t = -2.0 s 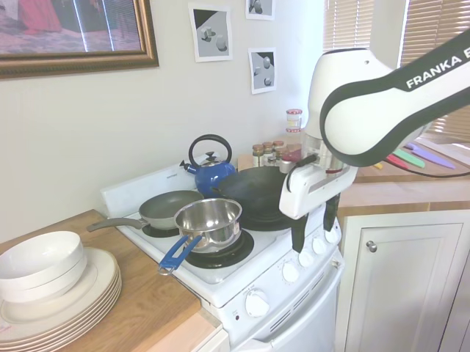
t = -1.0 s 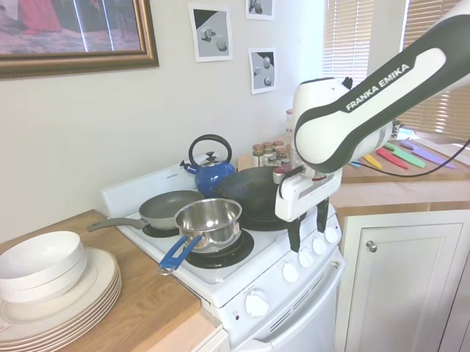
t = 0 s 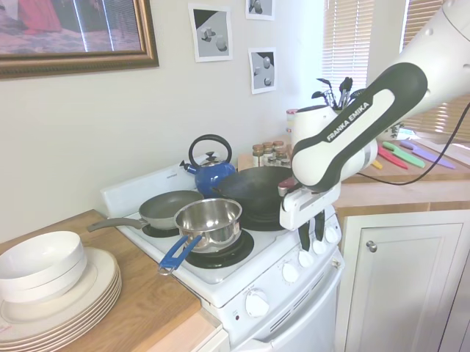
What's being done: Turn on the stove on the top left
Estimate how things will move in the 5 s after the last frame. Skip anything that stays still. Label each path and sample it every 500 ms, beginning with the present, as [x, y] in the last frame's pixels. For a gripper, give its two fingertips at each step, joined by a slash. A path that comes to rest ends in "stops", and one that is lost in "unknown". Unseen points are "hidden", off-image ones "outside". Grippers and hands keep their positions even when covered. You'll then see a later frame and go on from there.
gripper: [316, 240]/[306, 248] [310, 243]/[309, 244] [306, 242]/[306, 242] [308, 246]/[308, 246] [309, 247]/[309, 247] [310, 246]/[310, 246] [314, 248]/[314, 248] [311, 248]/[311, 248] [307, 250]/[307, 250] [302, 254]/[302, 254] [300, 256]/[300, 256]

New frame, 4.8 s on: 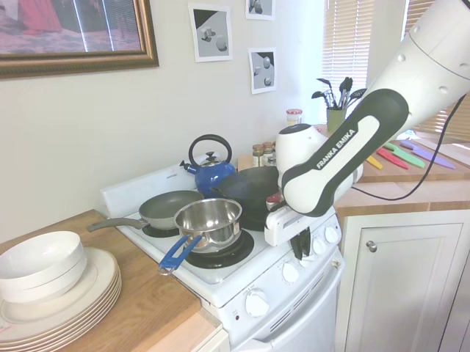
gripper: [301, 256]/[301, 256] [299, 256]/[299, 256] [301, 255]/[301, 255] [300, 249]/[300, 249] [299, 253]/[299, 253] [301, 258]/[301, 258] [301, 261]/[301, 261] [306, 270]/[306, 270] [307, 271]/[307, 271] [328, 270]/[328, 270] [330, 262]/[330, 262]

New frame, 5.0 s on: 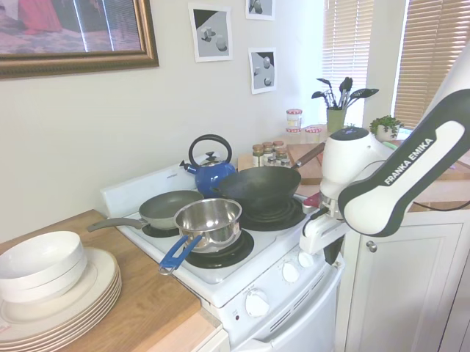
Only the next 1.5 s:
gripper: [330, 262]/[330, 262] [333, 260]/[333, 260] [330, 255]/[328, 256] [336, 248]/[323, 257]

